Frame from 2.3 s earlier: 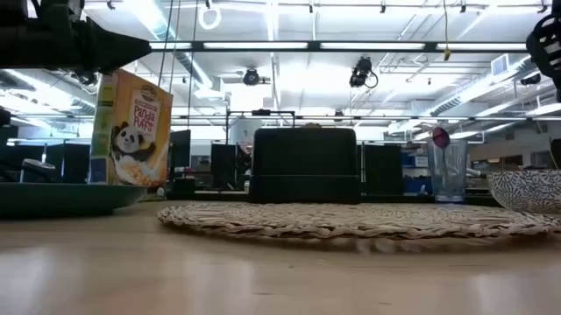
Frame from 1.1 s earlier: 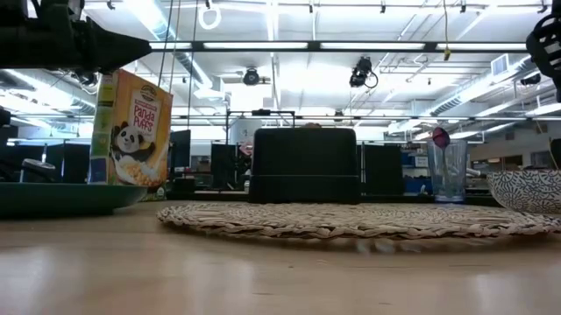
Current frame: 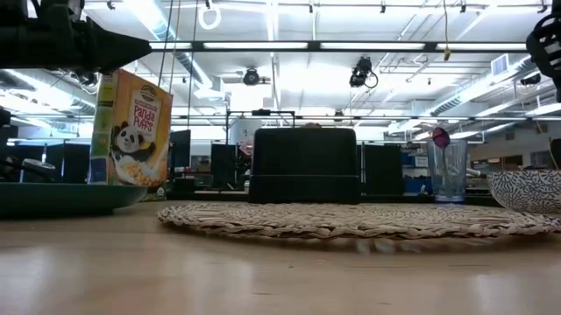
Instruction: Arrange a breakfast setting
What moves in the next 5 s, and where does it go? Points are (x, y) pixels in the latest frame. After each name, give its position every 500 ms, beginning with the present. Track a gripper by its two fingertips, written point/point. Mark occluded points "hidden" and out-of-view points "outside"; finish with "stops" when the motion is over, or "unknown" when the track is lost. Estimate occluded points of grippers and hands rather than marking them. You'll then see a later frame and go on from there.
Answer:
robot's left gripper: (151, 49)/(149, 45) (149, 39)/(147, 34) (147, 27)/(143, 14) (192, 72)/(193, 62) (225, 78)/(226, 69) (263, 80)/(266, 72) (262, 82)/(265, 75) (266, 55)/(269, 46) (265, 62)/(268, 54) (265, 68)/(268, 61) (265, 69)/(268, 60)
robot's right gripper: outside outside outside outside outside outside outside outside/(436, 39) (414, 67)/(416, 94) (475, 112)/(495, 123) (511, 180)/(535, 175)

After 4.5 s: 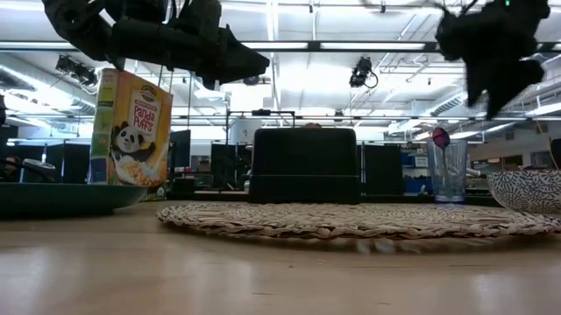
black-and-white patterned bowl: (531, 192) (531, 192) (519, 183) (451, 153) (364, 177) (332, 177) (328, 179) stops
round woven placemat: (361, 221) (361, 221) (361, 221) (361, 221) (358, 221) (349, 221) stops
robot's left gripper: (265, 68)/(268, 61) (265, 69)/(268, 60) (265, 64)/(268, 56) (263, 76)/(267, 68) (252, 55)/(252, 44) (246, 47)/(246, 35) (242, 34)/(242, 22) (243, 24)/(242, 11) (244, 5)/outside stops
robot's right gripper: (475, 112)/(495, 123) (511, 180)/(535, 175) (522, 193)/(524, 192) (441, 136)/(441, 136) (400, 186)/(398, 185) (373, 183)/(369, 182) (370, 187)/(357, 183) (379, 121)/(363, 120) (412, 79)/(419, 76) (431, 109)/(440, 103) (438, 135)/(445, 130)

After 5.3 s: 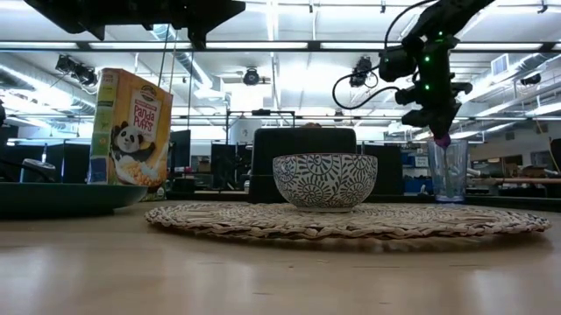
iridescent purple spoon: (445, 162) (440, 160) (446, 128) (433, 76) (432, 26) (428, 23) (435, 143) (465, 202) (449, 205) (441, 207) (441, 207)
robot's left gripper: (244, 4)/outside (244, 5)/outside (244, 4)/outside (244, 4)/outside outside outside outside outside outside outside outside
robot's right gripper: (440, 138)/(445, 135) (443, 131)/(443, 130) (450, 98)/(451, 97) (441, 45)/(441, 45) (431, 11)/(431, 12) (406, 29)/(405, 31) (420, 129)/(420, 131) (418, 181)/(416, 182) (407, 198)/(402, 203) (409, 150)/(405, 154) (537, 78)/(524, 92)

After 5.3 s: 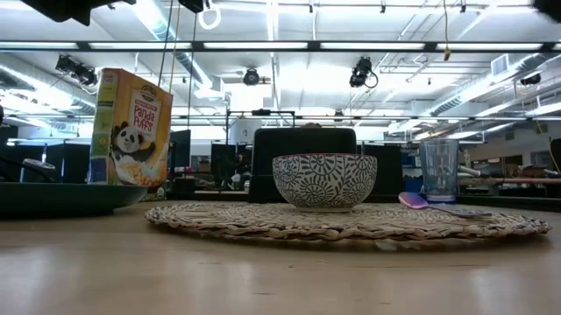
red apple: hidden hidden hidden hidden hidden hidden (499, 38) (337, 89) (274, 137) (266, 156) (263, 173)
robot's left gripper: outside outside outside outside outside outside outside outside (176, 15)/(166, 3) (174, 23)/(163, 12) (174, 22)/(164, 10)
robot's right gripper: outside outside outside outside outside outside outside (355, 74)/(354, 74) (284, 123)/(283, 122) (273, 132)/(271, 131) (278, 150)/(277, 149)

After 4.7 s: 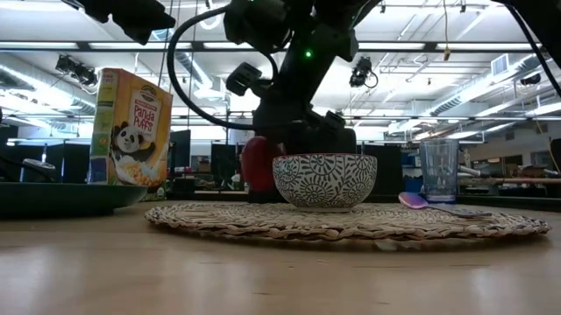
red apple: (262, 164) (264, 179) stops
robot's left gripper: (174, 23)/(163, 11) (174, 22)/(164, 10) (174, 23)/(163, 12) (181, 2)/outside outside (252, 14)/(254, 3) (265, 20)/(267, 7) (271, 10)/outside (262, 25)/(259, 6) (220, 38)/(212, 14) (168, 11)/outside
robot's right gripper: (274, 135)/(272, 134) (278, 153)/(274, 151) (277, 138)/(266, 130) (301, 108)/(291, 97) (344, 119)/(343, 112) (347, 82)/(348, 86) (353, 84)/(354, 89) (366, 79)/(365, 85) (384, 72)/(379, 81) stops

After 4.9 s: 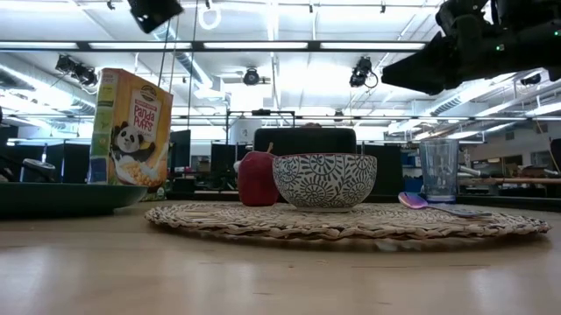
dark green plate: (51, 199) (51, 199) (51, 199) (51, 199) (51, 199) (67, 185) (86, 196) (89, 192) (92, 193) (91, 199) (91, 199)
robot's left gripper: (178, 13)/outside (112, 16)/outside (37, 37)/outside outside (76, 191)/(61, 191) (74, 215)/(68, 217) (73, 192)/(73, 192) (79, 185)/(77, 185) (82, 184)/(80, 184) (77, 182)/(67, 183) (82, 166)/(68, 161)
robot's right gripper: (381, 74)/(380, 81) (380, 75)/(380, 82) (382, 53)/(380, 61) (373, 46)/(370, 54) (398, 21)/(388, 36) (402, 23)/(390, 39) (401, 25)/(390, 38) (399, 27)/(387, 41) (399, 26)/(386, 43) (400, 26)/(386, 43) (404, 35)/(390, 51)

